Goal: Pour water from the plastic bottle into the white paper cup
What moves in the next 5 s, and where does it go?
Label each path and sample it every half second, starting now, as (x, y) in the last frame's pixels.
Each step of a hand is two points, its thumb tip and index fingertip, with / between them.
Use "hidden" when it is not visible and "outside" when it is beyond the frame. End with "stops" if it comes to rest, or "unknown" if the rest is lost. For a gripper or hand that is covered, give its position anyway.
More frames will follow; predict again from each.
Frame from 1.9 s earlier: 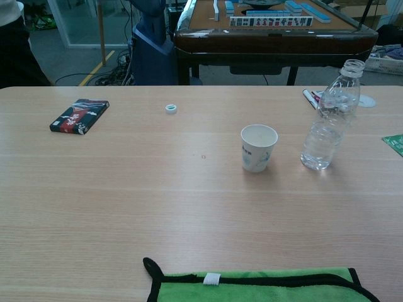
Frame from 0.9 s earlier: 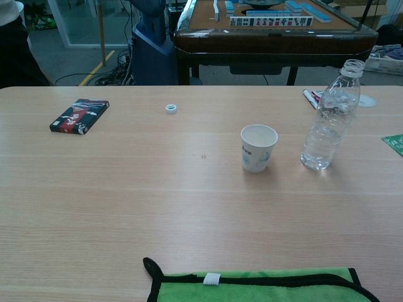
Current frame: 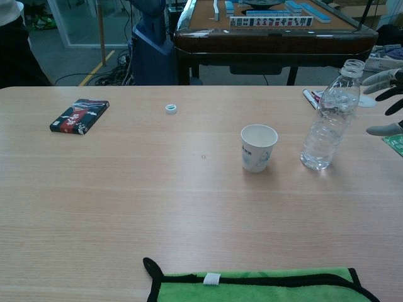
clear plastic water bottle: (332, 118) (332, 118) (332, 118) (331, 118) (325, 119) (323, 120) (324, 117) (330, 107) (339, 104) (335, 104) (322, 103)
five-fingered robot hand: (367, 131)/(363, 83) (346, 140)/(340, 96) (329, 141)/(325, 99) (321, 146)/(319, 101) (315, 149)/(315, 104) (312, 151)/(314, 106) (312, 149)/(315, 104) (319, 141)/(320, 95) (336, 138)/(326, 91) (338, 136)/(319, 92) (331, 133)/(308, 93)

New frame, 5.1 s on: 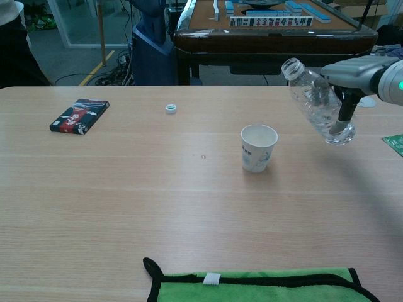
clear plastic water bottle: (319, 103) (324, 106) (328, 106) (328, 103) (332, 104) (335, 105) (335, 107) (334, 107) (332, 108) (330, 107) (329, 107)
five-fingered robot hand: (330, 132)/(305, 94) (340, 132)/(307, 95) (346, 130)/(309, 94) (346, 125)/(307, 93) (353, 123)/(311, 95) (360, 123)/(314, 97) (360, 123)/(314, 99) (361, 122)/(313, 100) (363, 120)/(313, 101) (360, 120)/(311, 100) (359, 119)/(310, 100)

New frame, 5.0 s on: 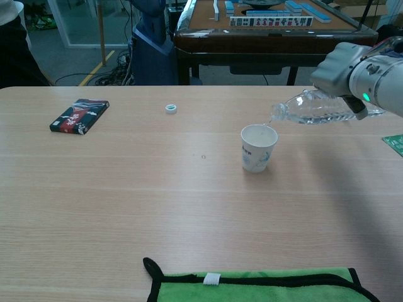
clear plastic water bottle: (329, 107) (327, 113) (326, 116) (325, 112) (320, 110) (313, 114) (310, 119) stops
five-fingered robot hand: (359, 119)/(310, 100) (353, 128)/(309, 106) (344, 138)/(309, 107) (335, 139)/(311, 102) (318, 142)/(309, 100) (304, 147)/(304, 103) (302, 156)/(304, 109) (312, 162)/(310, 109) (336, 155)/(322, 96) (402, 137)/(395, 84) outside

